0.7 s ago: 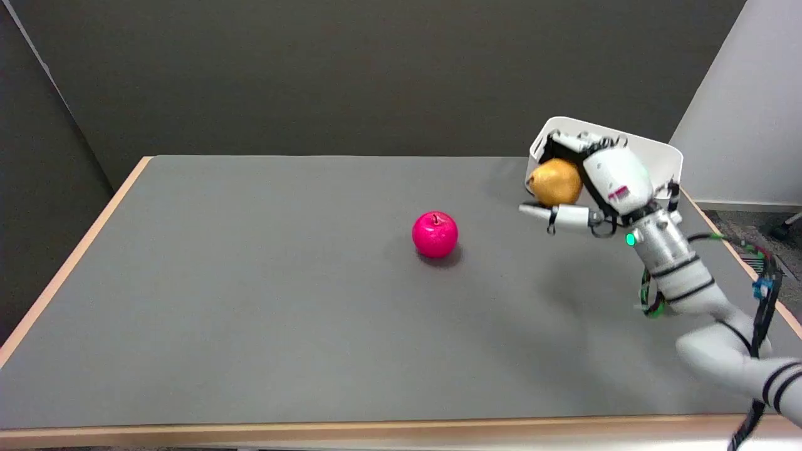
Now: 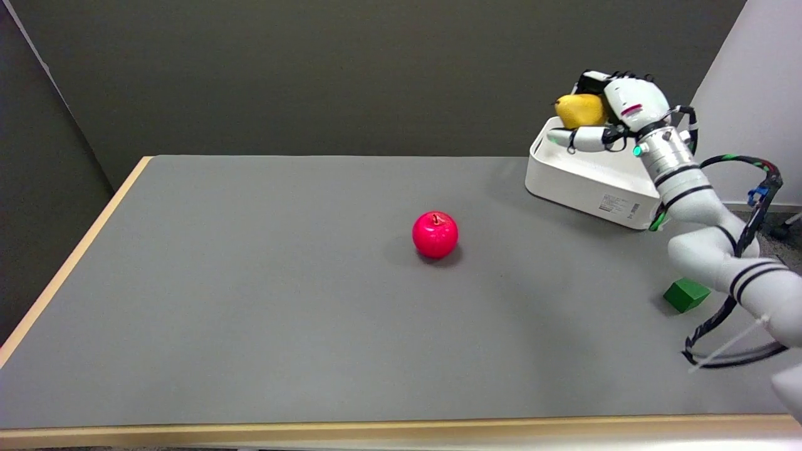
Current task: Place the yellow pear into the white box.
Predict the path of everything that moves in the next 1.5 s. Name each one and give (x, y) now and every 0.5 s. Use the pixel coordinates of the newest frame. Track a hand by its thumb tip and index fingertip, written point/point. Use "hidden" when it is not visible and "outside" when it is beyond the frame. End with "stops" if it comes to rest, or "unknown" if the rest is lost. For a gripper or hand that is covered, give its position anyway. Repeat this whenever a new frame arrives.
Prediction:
yellow pear: (581, 111) (614, 115) (620, 159) (623, 185)
white robot hand: (548, 134)/(575, 91) (579, 135)/(613, 100) (578, 129)/(615, 85) (578, 125)/(617, 76)

